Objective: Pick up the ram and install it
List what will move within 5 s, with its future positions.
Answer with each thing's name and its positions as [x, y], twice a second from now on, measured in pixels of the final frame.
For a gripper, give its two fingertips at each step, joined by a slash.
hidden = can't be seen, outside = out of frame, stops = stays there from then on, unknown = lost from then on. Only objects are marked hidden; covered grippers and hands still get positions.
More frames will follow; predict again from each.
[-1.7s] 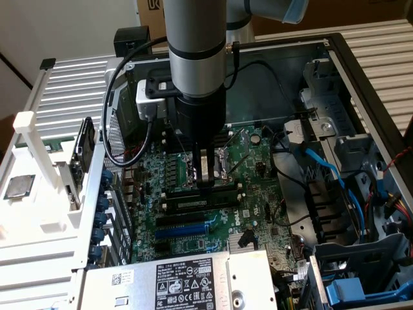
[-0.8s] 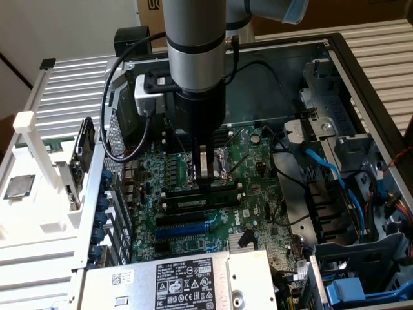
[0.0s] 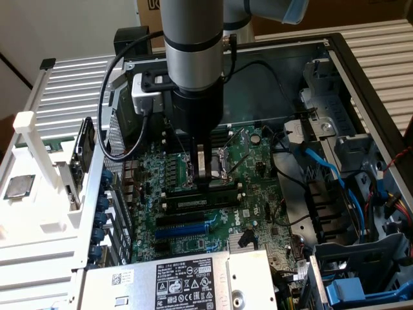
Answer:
black robot gripper: [203, 192]/[203, 189] [200, 192]/[199, 190] [197, 193]/[196, 190] [194, 193]/[193, 191] [193, 194]/[193, 192] [193, 195]/[193, 192] [193, 196]/[192, 193] [193, 196]/[192, 193] [192, 192]/[192, 189] [194, 189]/[194, 186] [196, 187]/[196, 184]

